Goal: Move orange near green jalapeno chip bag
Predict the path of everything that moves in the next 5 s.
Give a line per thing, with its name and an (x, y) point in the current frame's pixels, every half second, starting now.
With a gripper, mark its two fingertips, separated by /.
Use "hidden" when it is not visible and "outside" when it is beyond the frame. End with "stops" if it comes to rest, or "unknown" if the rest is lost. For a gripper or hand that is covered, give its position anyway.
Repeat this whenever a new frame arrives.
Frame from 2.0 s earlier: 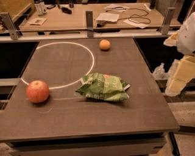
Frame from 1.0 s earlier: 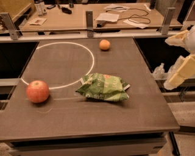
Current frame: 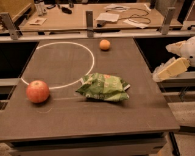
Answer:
robot gripper: (155, 79)/(167, 48) (151, 74)/(165, 44) (147, 69)/(163, 40) (140, 62)/(162, 35) (133, 56)/(158, 34) (127, 55)/(148, 34) (122, 55)/(138, 34) (119, 54)/(136, 32) (114, 51)/(128, 28) (111, 51)/(123, 29) (109, 51)/(121, 30)

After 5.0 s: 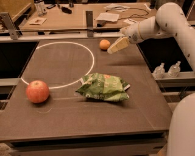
orange: (105, 45) (105, 45) (105, 45) (105, 45) (105, 45) (104, 45) (103, 46) (102, 47) (104, 45) (106, 44) (111, 44)
robot gripper: (109, 51)/(121, 30) (106, 52)/(116, 31) (102, 54)/(112, 34) (100, 53)/(111, 34) (101, 54)/(111, 36) (101, 53)/(109, 39) (102, 52)/(107, 43) (104, 51)/(106, 44) (106, 51)/(108, 43) (109, 50)/(110, 42) (115, 49)/(115, 41)

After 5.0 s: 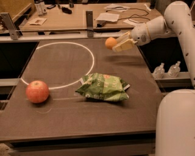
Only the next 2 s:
orange: (111, 44) (117, 50) (121, 61) (122, 68) (123, 72)
robot gripper: (115, 49)/(115, 41) (120, 56)/(121, 47) (124, 67)/(125, 58) (126, 75)/(126, 65) (127, 79)/(127, 69)

